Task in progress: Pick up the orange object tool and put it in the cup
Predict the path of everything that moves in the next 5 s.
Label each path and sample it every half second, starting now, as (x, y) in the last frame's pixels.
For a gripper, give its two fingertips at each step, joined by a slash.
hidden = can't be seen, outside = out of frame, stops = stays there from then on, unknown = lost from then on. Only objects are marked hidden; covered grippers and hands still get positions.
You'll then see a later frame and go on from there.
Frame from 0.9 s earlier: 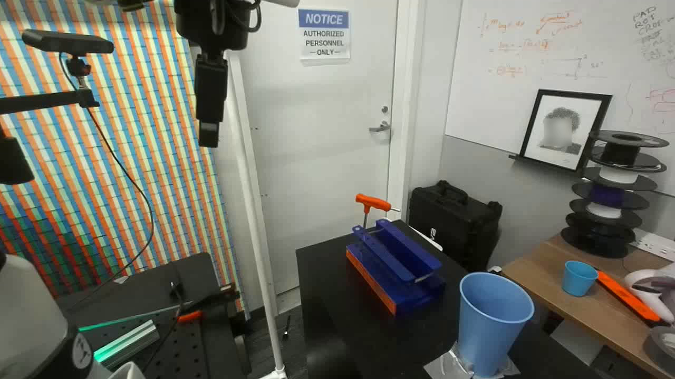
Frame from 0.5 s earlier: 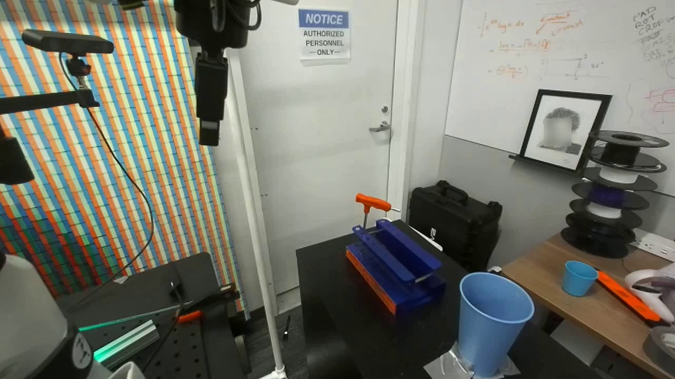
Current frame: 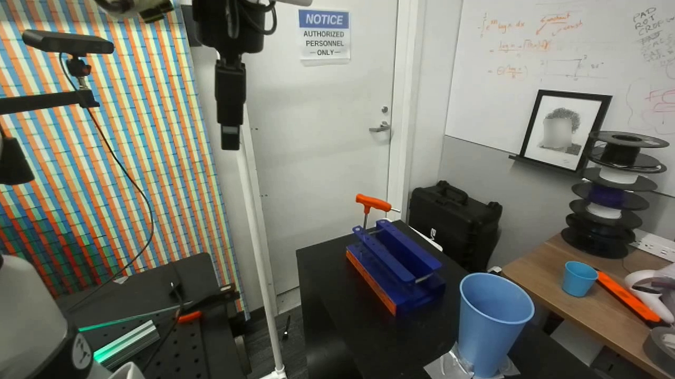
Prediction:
orange T-handle hex key: (368, 216) (368, 216) (368, 216) (368, 216) (368, 216) (368, 215) (370, 199) (419, 210) (467, 220) (496, 236) (485, 271)
gripper: (233, 149)/(233, 123) (318, 181)/(311, 153) (365, 209)/(359, 182) (383, 219)/(376, 193) (377, 216)/(373, 203) (382, 214)/(379, 209) (374, 187)/(371, 183) (401, 145)/(396, 141) (479, 189)/(473, 182) (533, 227)/(525, 219) (479, 266)/(475, 256)

